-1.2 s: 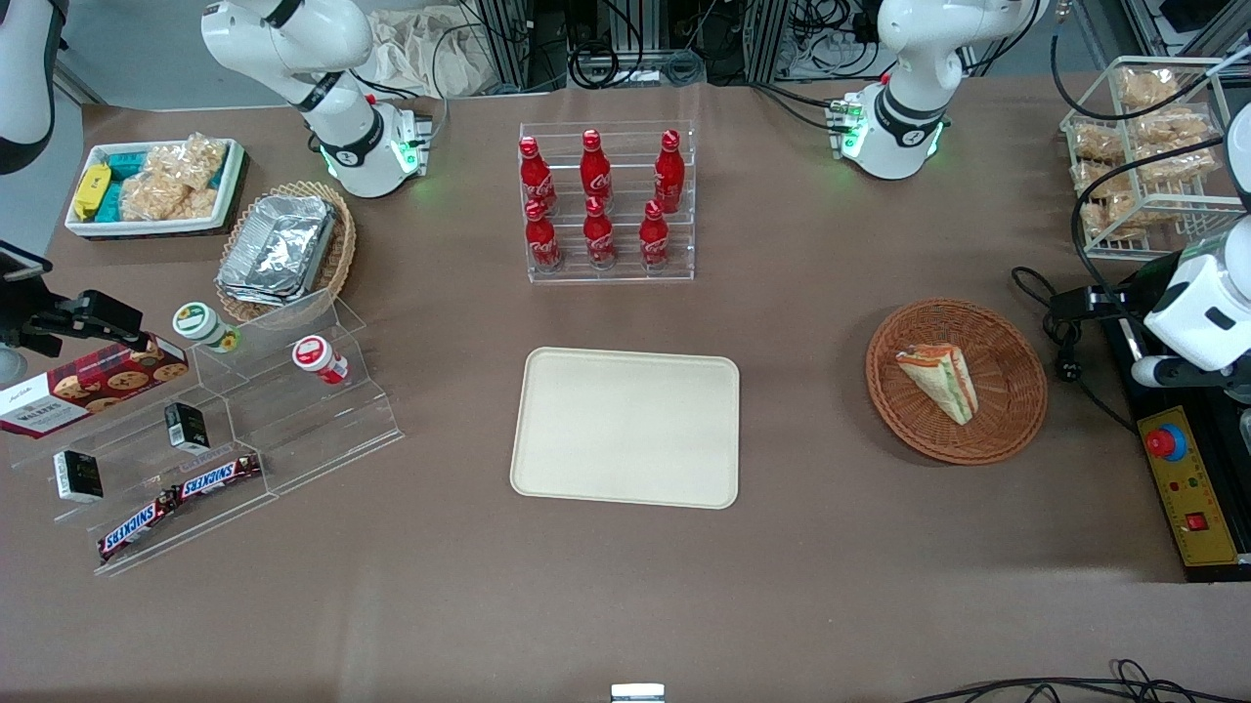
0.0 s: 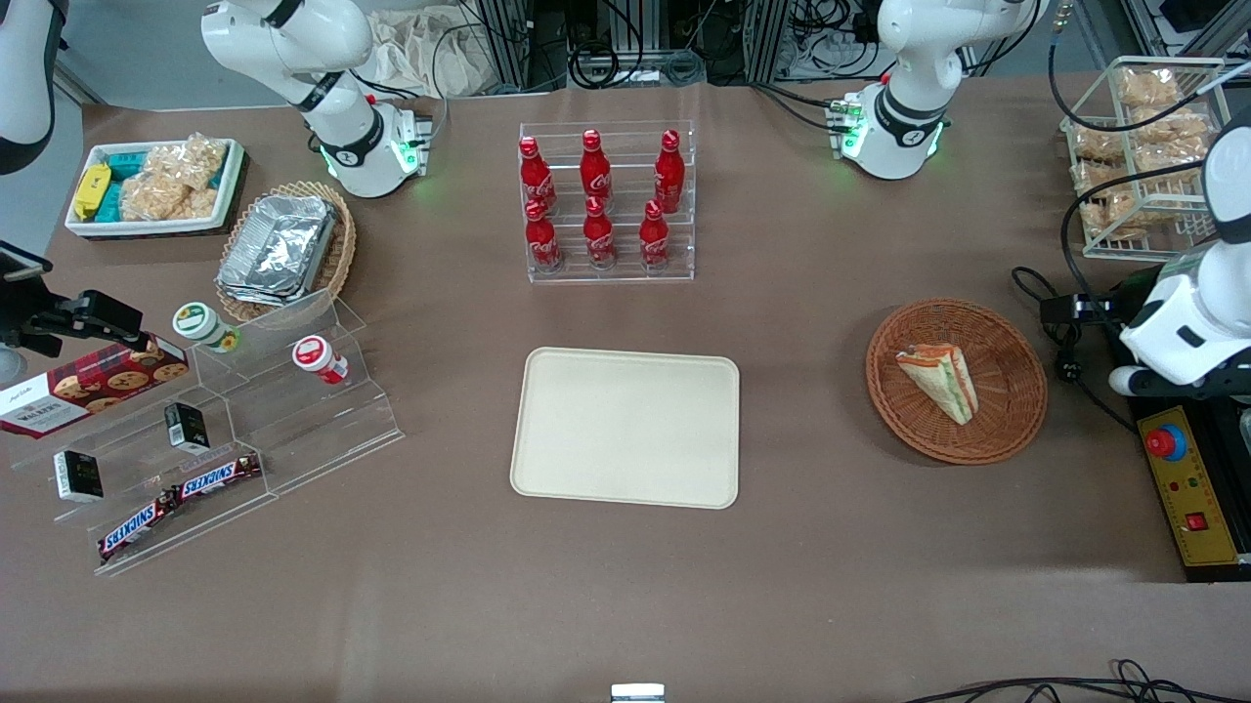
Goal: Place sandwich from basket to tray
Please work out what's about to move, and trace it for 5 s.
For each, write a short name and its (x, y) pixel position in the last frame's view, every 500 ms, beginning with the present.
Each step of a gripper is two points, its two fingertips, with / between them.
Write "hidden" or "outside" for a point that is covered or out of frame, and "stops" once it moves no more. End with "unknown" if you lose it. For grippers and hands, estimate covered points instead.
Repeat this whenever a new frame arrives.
wrapped triangular sandwich: (940, 379) (940, 379) (940, 379) (940, 379) (940, 380) (932, 376) (914, 366) (896, 355) (782, 394) (717, 423) (700, 432)
gripper: (1045, 320)/(1119, 317) (993, 341)/(1057, 339) (951, 360)/(1007, 347) (939, 392)/(984, 365) (926, 390)/(958, 368) (952, 384)/(963, 376) (1007, 349)/(1017, 344) (927, 342)/(938, 340) (779, 375)/(789, 376) (702, 412)/(711, 414) (699, 420)/(708, 422)

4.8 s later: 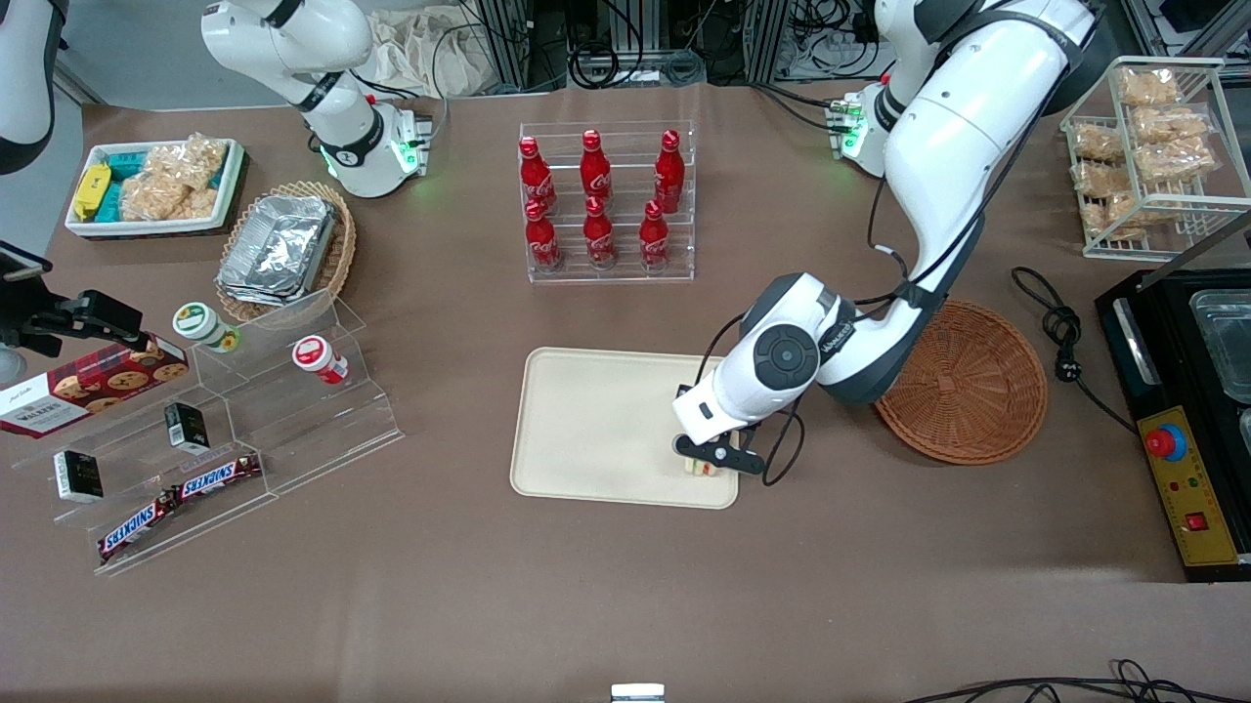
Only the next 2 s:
gripper: (699, 419)/(707, 422) (694, 419)/(715, 423) (699, 410)/(754, 418) (820, 367)/(889, 364) (918, 343)/(992, 330)

